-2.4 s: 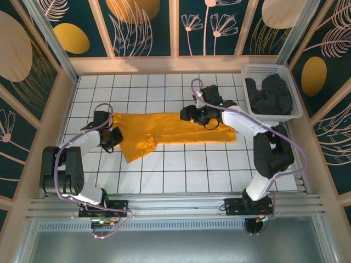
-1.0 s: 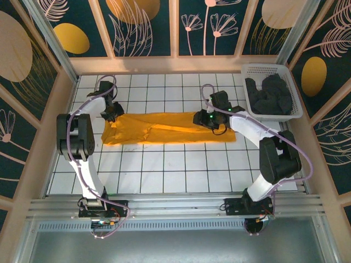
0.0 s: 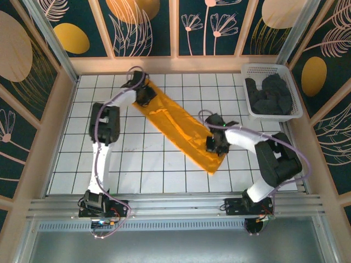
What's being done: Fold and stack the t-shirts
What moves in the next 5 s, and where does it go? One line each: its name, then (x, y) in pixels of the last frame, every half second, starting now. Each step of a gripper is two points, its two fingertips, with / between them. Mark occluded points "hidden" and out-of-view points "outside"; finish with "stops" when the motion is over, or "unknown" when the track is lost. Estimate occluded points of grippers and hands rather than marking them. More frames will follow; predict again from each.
orange t-shirt: (179, 127) (182, 129) (184, 132) (185, 133) (185, 131) (185, 122) (185, 111) (185, 111) (185, 111) (184, 111) (180, 112)
robot's left gripper: (151, 99)/(154, 97) (183, 89)/(187, 85) (173, 104)/(177, 101) (163, 178)/(170, 176) (173, 186)/(176, 186) (173, 157)/(173, 157) (168, 118)/(172, 115) (160, 133)/(165, 128) (169, 143)/(174, 139) (171, 144)/(171, 143) (167, 132)/(167, 131)
robot's right gripper: (212, 151)/(214, 151) (185, 163)/(192, 164) (203, 167)/(212, 168) (200, 179)/(208, 181) (201, 180)/(202, 181) (201, 158)/(201, 158) (197, 116)/(203, 119) (204, 118)/(214, 122) (203, 139)/(209, 143) (201, 139)/(202, 139) (199, 131)/(199, 131)

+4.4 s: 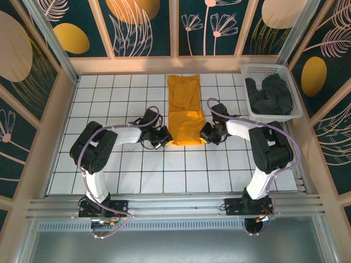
orange t-shirt: (185, 111) (181, 112) (178, 104) (177, 100) (176, 97) (176, 97) (176, 96) (157, 94) (127, 92) (97, 90) (97, 90)
robot's left gripper: (172, 142)/(172, 142) (169, 137)/(169, 137) (164, 100)/(164, 100) (163, 83)/(163, 83) (157, 92)/(160, 85) (178, 116)/(181, 107) (184, 111)/(185, 102) (157, 103)/(157, 102) (104, 98)/(104, 97) (95, 110)/(103, 96) (92, 110)/(107, 96)
robot's right gripper: (202, 139)/(202, 139) (200, 138)/(200, 138) (194, 102)/(194, 102) (192, 82)/(195, 85) (200, 79)/(208, 86) (201, 110)/(207, 115) (205, 105)/(211, 110) (206, 108)/(211, 114) (198, 109)/(203, 114) (190, 90)/(199, 98) (243, 82)/(257, 94)

